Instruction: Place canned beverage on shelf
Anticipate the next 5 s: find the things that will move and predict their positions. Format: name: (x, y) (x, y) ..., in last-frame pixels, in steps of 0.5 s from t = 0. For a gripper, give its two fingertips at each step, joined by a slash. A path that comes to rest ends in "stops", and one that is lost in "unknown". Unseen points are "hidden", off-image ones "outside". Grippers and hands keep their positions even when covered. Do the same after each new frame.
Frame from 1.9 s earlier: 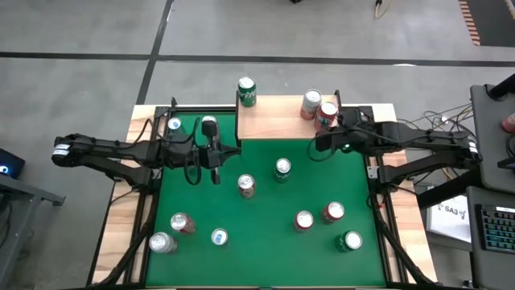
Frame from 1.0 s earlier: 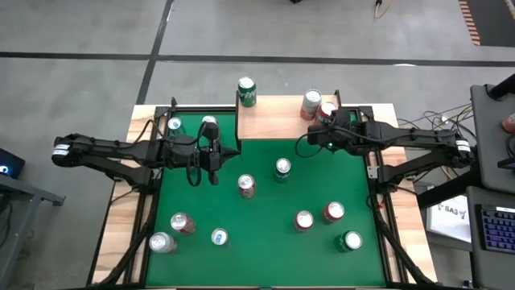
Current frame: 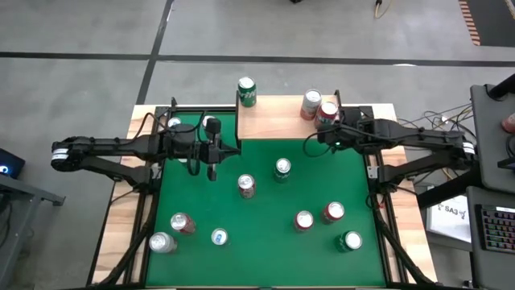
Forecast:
red Fanta can: (325, 117) (325, 117) (325, 116) (326, 115) (326, 114) (327, 111) (327, 109) (327, 106) stops
robot's right gripper: (335, 121)/(335, 121) (325, 120)/(325, 120) (328, 115)/(328, 115) (334, 113)/(334, 113) (327, 120)/(327, 120) (331, 114)/(332, 114) (332, 113)/(332, 113) (331, 111)/(331, 111) (330, 109)/(330, 109) (325, 112)/(326, 112) (331, 107)/(331, 107)

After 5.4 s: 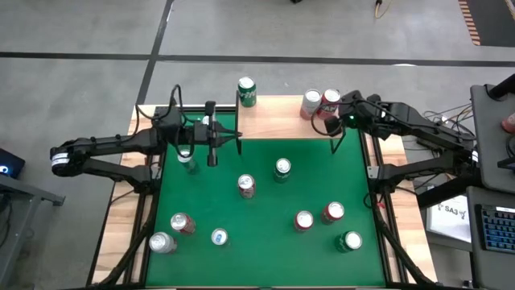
robot's left gripper: (242, 134)/(242, 134) (248, 133)/(248, 133) (252, 130)/(252, 130) (249, 127)/(249, 127) (249, 127)/(249, 127) (254, 126)/(254, 126) (253, 126)/(253, 126) (251, 125)/(251, 125) (241, 130)/(241, 130) (243, 138)/(243, 138) (242, 139)/(242, 139)
robot's right gripper: (339, 110)/(339, 110) (329, 120)/(329, 120) (331, 113)/(331, 113) (332, 113)/(332, 113) (330, 109)/(330, 109) (330, 105)/(330, 105) (328, 104)/(328, 104) (324, 105)/(324, 105) (324, 83)/(324, 83) (322, 87)/(322, 87) (326, 89)/(326, 89)

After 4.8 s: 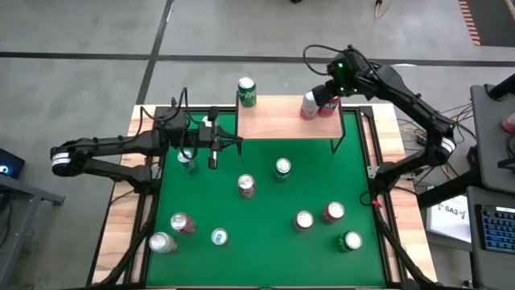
robot's right gripper: (324, 88)/(324, 88) (327, 89)/(327, 89) (328, 89)/(328, 89) (327, 86)/(328, 86) (332, 85)/(332, 85) (330, 104)/(331, 104) (336, 98)/(336, 97) (327, 99)/(327, 99) (329, 97)/(329, 97) (331, 96)/(331, 96) (327, 91)/(327, 91)

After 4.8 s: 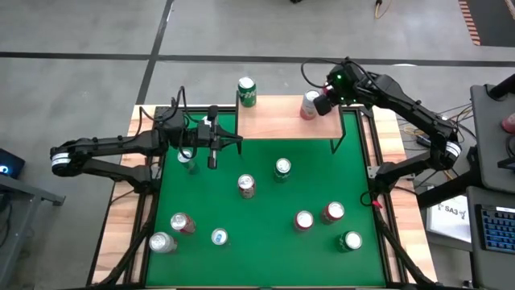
robot's right gripper: (327, 94)/(327, 94) (329, 90)/(329, 90) (331, 90)/(331, 89) (331, 90)/(331, 90) (332, 99)/(332, 99) (331, 96)/(331, 96) (331, 95)/(331, 95) (331, 94)/(331, 94) (330, 95)/(331, 95) (323, 80)/(323, 80) (319, 80)/(320, 80)

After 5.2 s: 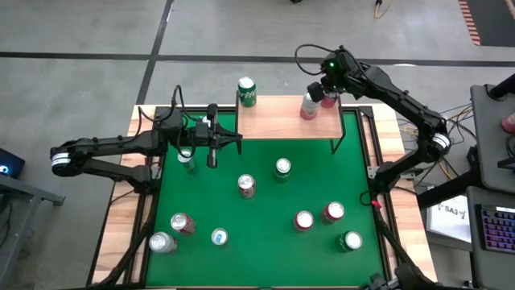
robot's left gripper: (242, 136)/(242, 136) (242, 136)/(242, 136) (242, 136)/(242, 136) (242, 136)/(242, 136) (242, 136)/(242, 136) (242, 136)/(242, 136) (242, 159)/(242, 159) (241, 171)/(241, 171) (237, 185)/(237, 185) (243, 189)/(243, 193) (244, 171)/(243, 193)
robot's right gripper: (323, 80)/(323, 80) (324, 80)/(324, 80) (331, 93)/(331, 93) (333, 96)/(333, 96) (333, 95)/(333, 95) (329, 101)/(329, 100) (321, 124)/(322, 124) (306, 162)/(306, 162) (297, 174)/(297, 174) (292, 178)/(292, 178) (292, 178)/(292, 178)

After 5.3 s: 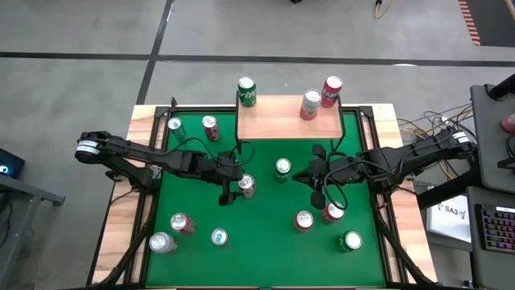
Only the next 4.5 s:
silver and dark red can: (246, 186) (246, 186) (246, 186) (246, 186) (245, 185) (249, 167) (256, 140) (263, 127) (268, 124) (267, 121)
robot's left gripper: (244, 172)/(244, 194) (246, 174)/(246, 195) (248, 173)/(248, 194) (248, 177)/(248, 192) (246, 174)/(246, 189) (249, 155)/(248, 173) (254, 123)/(256, 140) (264, 115)/(265, 131) (269, 109)/(270, 125) (267, 107)/(268, 123)

